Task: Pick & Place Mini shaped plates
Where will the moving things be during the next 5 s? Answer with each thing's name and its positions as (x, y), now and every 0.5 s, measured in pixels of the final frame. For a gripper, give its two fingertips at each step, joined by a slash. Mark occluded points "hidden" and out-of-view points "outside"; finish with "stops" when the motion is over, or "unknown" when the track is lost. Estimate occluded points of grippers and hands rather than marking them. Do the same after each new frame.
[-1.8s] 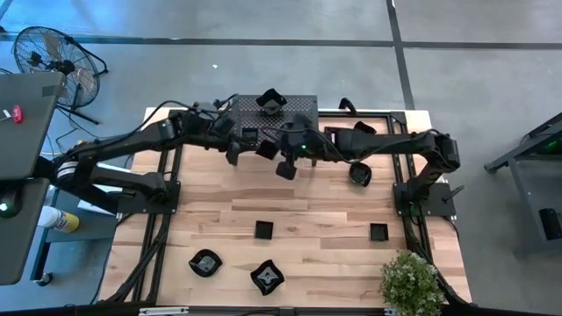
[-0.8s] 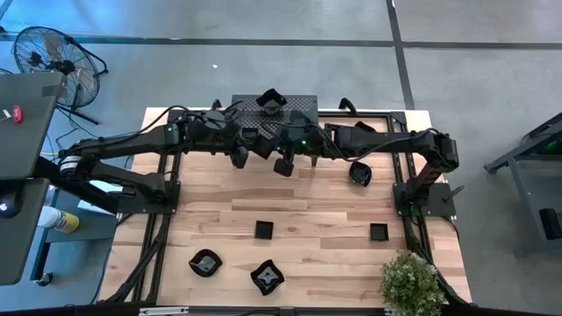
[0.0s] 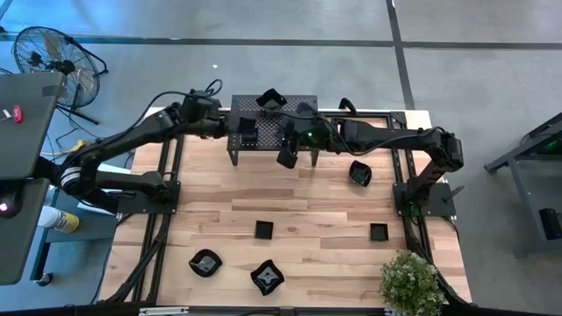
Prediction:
black diamond-shaped mini plate: hidden hidden hidden hidden hidden hidden hidden (362, 133) (360, 133) (350, 113) (310, 93)
robot's right gripper: (274, 135)/(276, 130) (274, 131)/(276, 126) (273, 131)/(275, 126) (275, 131)/(277, 126) (301, 145)/(301, 145) (348, 155)/(348, 155) (364, 139)/(366, 140) (367, 138)/(373, 140) (366, 139)/(366, 139) (369, 122)/(370, 122) (317, 90)/(317, 90)

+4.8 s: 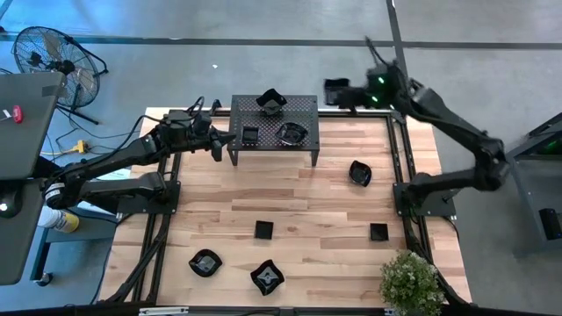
black diamond-shaped mini plate: (336, 91) (271, 95) (269, 100) stops
black square mini plate: (263, 230) (263, 230) (263, 230) (263, 230) (263, 230) (263, 230) (263, 230) (263, 230) (264, 231) (267, 232) (268, 190)
robot's left gripper: (236, 134)/(236, 134) (236, 136)/(236, 136) (236, 137)/(236, 137) (235, 140)/(235, 140) (236, 149)/(236, 149) (245, 175)/(245, 175) (257, 204)/(257, 205) (267, 217)/(267, 222) (265, 221)/(266, 225) (266, 225)/(266, 225) (274, 201)/(274, 201)
robot's right gripper: (347, 96)/(347, 96) (286, 92)/(286, 92) (280, 96)/(280, 95) (279, 90)/(282, 88) (276, 122)/(276, 122) (317, 136)/(318, 136) (341, 141)/(341, 141) (340, 152)/(340, 151) stops

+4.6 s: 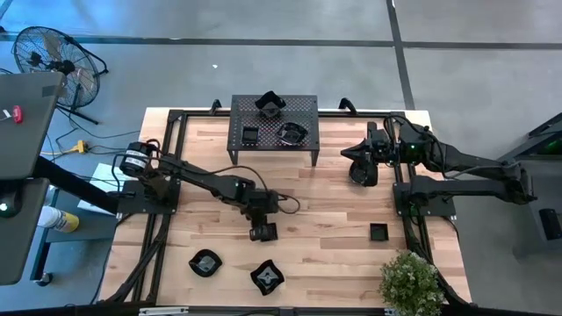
black square mini plate: (268, 232) (268, 179) (262, 140) (253, 129) (252, 130) (249, 132) stops
robot's left gripper: (268, 224)/(268, 224) (273, 190)/(273, 190) (250, 131)/(250, 131) (247, 126)/(247, 126) (244, 129)/(244, 129) (243, 129)/(243, 129) (241, 129)/(244, 128) (251, 134)/(252, 134) (246, 183)/(246, 183) (222, 218)/(223, 221) (208, 245)/(209, 250)

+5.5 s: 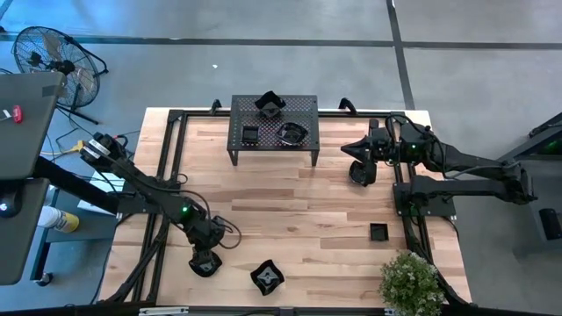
black oval mini plate: (205, 262) (229, 241) (253, 219) (274, 200) (283, 196) (286, 194) (286, 194) (286, 194) (286, 194) (285, 194) (297, 160)
robot's left gripper: (206, 249)/(207, 254) (203, 253)/(203, 253) (241, 223)/(241, 223) (271, 191)/(271, 191) (281, 185)/(281, 186) (279, 179)/(280, 181) (260, 187)/(260, 187) (230, 176)/(230, 176) (218, 171)/(218, 171) (217, 167)/(217, 167) (217, 164)/(217, 164)
robot's right gripper: (340, 149)/(340, 148) (340, 147)/(340, 147) (340, 147)/(341, 146) (340, 148)/(340, 147) (340, 148)/(340, 147) (341, 146)/(341, 146) (327, 165)/(327, 164) (307, 191)/(310, 191) (292, 199)/(297, 200) (295, 194)/(295, 194) (306, 153)/(306, 153)

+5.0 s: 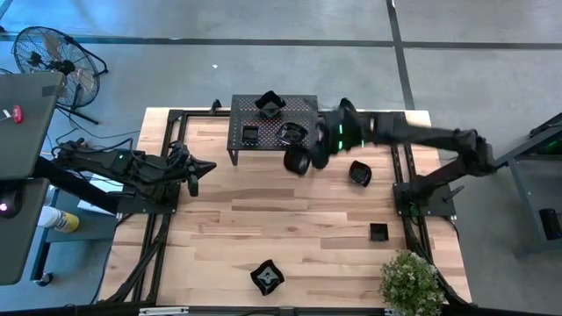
black oval mini plate: (297, 160) (295, 144) (293, 131) stops
black square mini plate: (378, 232) (378, 232) (378, 232) (378, 232) (378, 232) (378, 232) (379, 231) (382, 228) (378, 237) (360, 229) (343, 222)
robot's left gripper: (217, 164)/(217, 164) (217, 165)/(217, 165) (215, 167)/(215, 167) (215, 168)/(215, 168) (219, 166)/(219, 166) (237, 177)/(237, 177) (247, 181)/(247, 181) stops
robot's right gripper: (306, 153)/(306, 153) (296, 116)/(296, 116) (294, 121)/(293, 120) (294, 120)/(293, 114) (307, 143)/(307, 143) (346, 195)/(346, 195) (370, 223)/(371, 218) (372, 227)/(373, 223) (373, 230)/(373, 229) (370, 233)/(371, 229) (368, 233)/(368, 233)

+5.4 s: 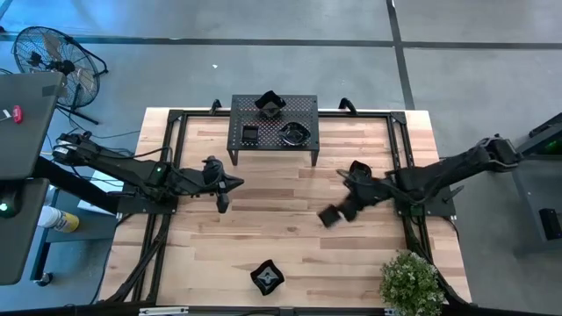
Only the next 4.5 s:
black square mini plate: (329, 216) (282, 207) (262, 205) (259, 205) (259, 205) (260, 206) (258, 189) (253, 161) (248, 133) (248, 131)
robot's left gripper: (244, 181)/(244, 181) (243, 177)/(243, 177) (238, 179)/(238, 179) (239, 181)/(239, 181) (242, 198)/(242, 198) (254, 198)/(258, 198) (257, 203)/(257, 203) (251, 163)/(251, 163) (238, 126)/(238, 126) (244, 128)/(244, 128)
robot's right gripper: (334, 211)/(334, 211) (284, 200)/(284, 200) (266, 200)/(266, 200) (270, 190)/(272, 188) (302, 182)/(302, 182) (324, 172)/(324, 172) stops

